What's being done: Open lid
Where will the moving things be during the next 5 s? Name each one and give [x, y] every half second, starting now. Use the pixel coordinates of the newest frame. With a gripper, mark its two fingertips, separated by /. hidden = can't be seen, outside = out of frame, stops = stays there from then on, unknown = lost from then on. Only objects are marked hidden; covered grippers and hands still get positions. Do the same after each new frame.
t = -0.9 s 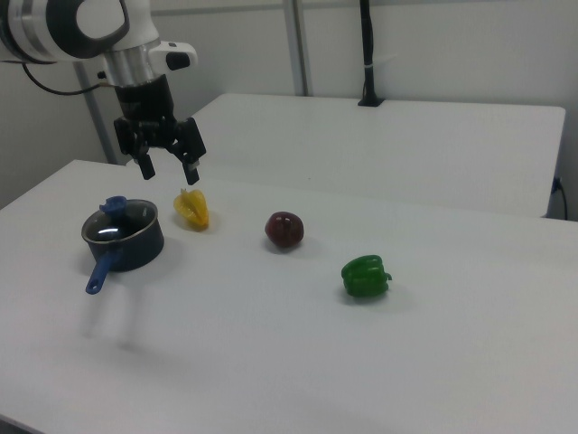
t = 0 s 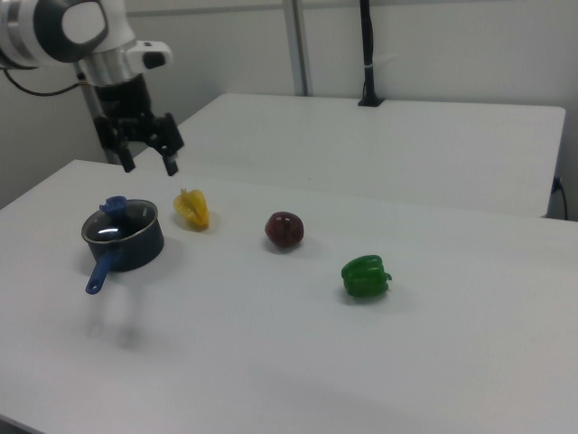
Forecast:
glass lid with blue knob: [119, 220] [119, 220] [119, 220] [119, 220] [120, 220] [121, 220] [120, 214] [117, 202] [174, 242] [237, 288] [256, 308]
gripper: [173, 174]/[134, 171] [134, 188]/[102, 183] [131, 204]/[100, 198] [133, 205]/[103, 199] [130, 208]/[102, 202] [128, 208]/[106, 204] [127, 207]/[108, 204] [122, 189]/[102, 186] [173, 196]/[153, 193] [246, 269]/[223, 265] [265, 297]/[242, 291]

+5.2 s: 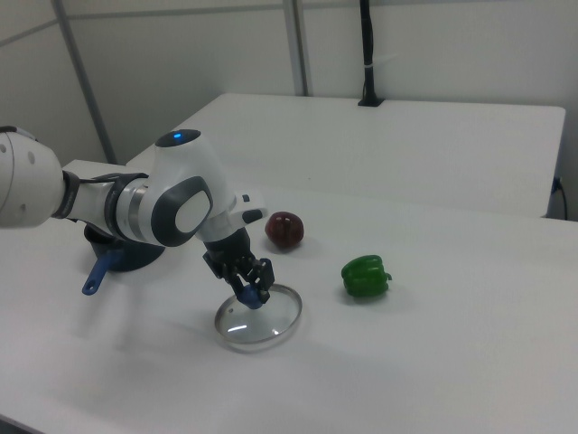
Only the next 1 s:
gripper: [266, 300]/[243, 294] [266, 301]/[237, 293] [238, 229]/[202, 225]

